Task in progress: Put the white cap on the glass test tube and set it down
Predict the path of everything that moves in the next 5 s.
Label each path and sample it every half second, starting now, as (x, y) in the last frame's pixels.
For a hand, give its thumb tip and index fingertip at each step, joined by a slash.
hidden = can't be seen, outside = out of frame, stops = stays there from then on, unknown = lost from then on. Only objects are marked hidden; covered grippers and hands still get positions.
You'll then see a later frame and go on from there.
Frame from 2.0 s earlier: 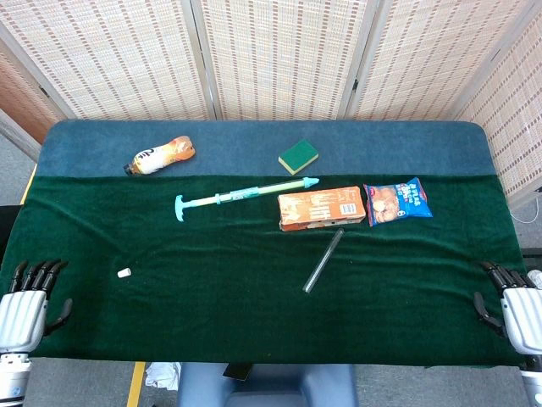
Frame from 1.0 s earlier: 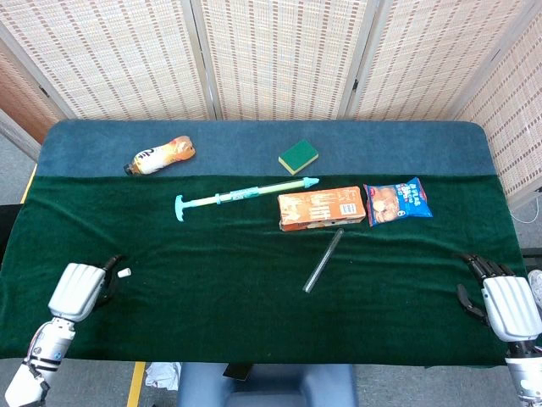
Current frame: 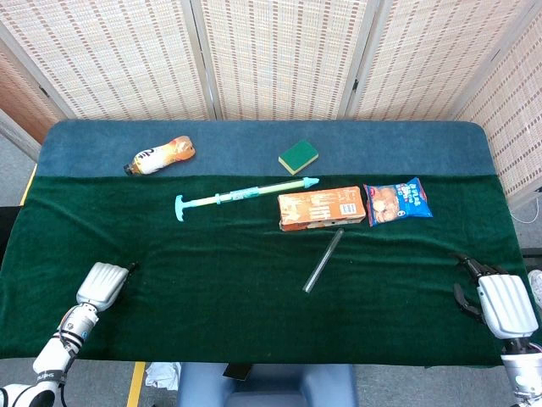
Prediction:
white cap: hidden (124, 273) (115, 273) (113, 277) (113, 276) (113, 276) (113, 276) (113, 276) (113, 276) (119, 275) (122, 281)
left robot hand: (126, 282)/(136, 265) (122, 276)/(128, 266) (110, 276)/(115, 266) (106, 281)/(111, 272) (108, 282)/(113, 264) (114, 286)/(114, 263) (114, 283)/(116, 264) (113, 282)/(114, 263) (113, 281)/(114, 265) (117, 280)/(118, 265) (119, 286)/(122, 271)
right robot hand: (456, 285)/(452, 254) (455, 285)/(449, 254) (456, 285)/(451, 253) (456, 285)/(451, 253) (456, 284)/(452, 253) (458, 285)/(453, 254) (458, 284)/(453, 254) (457, 284)/(452, 254) (456, 284)/(450, 252) (414, 280)/(405, 247) (359, 270)/(347, 245)

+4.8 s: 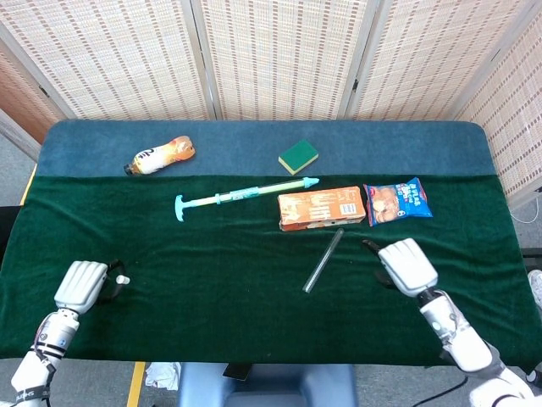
white cap: (123, 280) (120, 283) (118, 285) (116, 287) (115, 287) (115, 288) (117, 285) (129, 276) (155, 266) (178, 264) (195, 266)
glass test tube: (324, 260) (324, 260) (324, 260) (324, 260) (325, 261) (328, 263) (328, 262) (326, 262) (308, 264) (285, 267) (263, 266)
left robot hand: (120, 285)/(123, 270) (118, 287)/(120, 274) (116, 289)/(118, 276) (114, 290)/(116, 277) (113, 290)/(115, 278) (112, 291)/(114, 278) (114, 289)/(117, 276) (125, 281)/(127, 268) (150, 271)/(153, 258) (172, 270)/(175, 257) (189, 271)/(193, 258)
right robot hand: (376, 274)/(363, 242) (334, 265)/(324, 249) (330, 265)/(318, 250) (328, 264)/(317, 252) (329, 264)/(321, 254) (331, 266)/(323, 255) (331, 267)/(322, 252) (329, 267)/(321, 246) (306, 269)/(303, 252) (278, 274)/(277, 259) (257, 273)/(255, 259)

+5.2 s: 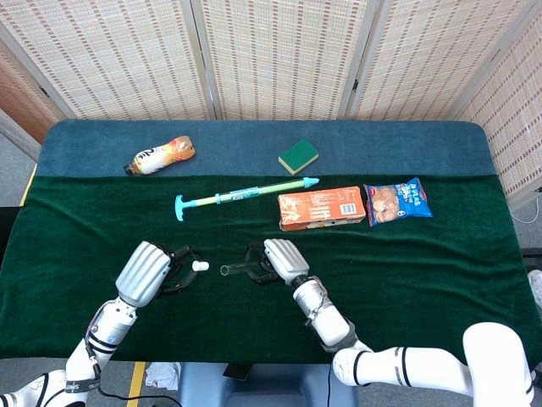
white cap: (201, 266) (207, 267) (207, 268) (208, 268) (209, 269) (209, 268) (215, 265) (238, 269) (245, 272) stops
glass test tube: (255, 265) (245, 263) (245, 263) (244, 263) (242, 264) (242, 263) (249, 259) (271, 258) (278, 261) stops
left robot hand: (195, 271)/(199, 259) (201, 273)/(206, 259) (202, 274)/(207, 260) (203, 274)/(207, 260) (204, 275)/(209, 261) (203, 276)/(210, 256) (195, 278)/(205, 233) (176, 276)/(184, 230) (171, 276)/(178, 230) (166, 274)/(172, 230) (146, 269)/(150, 231)
right robot hand: (249, 271)/(247, 258) (239, 270)/(237, 255) (237, 270)/(236, 255) (235, 270)/(234, 256) (232, 271)/(230, 257) (233, 270)/(231, 257) (250, 266)/(249, 251) (276, 263)/(274, 248) (283, 266)/(280, 252) (285, 267)/(280, 247) (306, 262)/(298, 229)

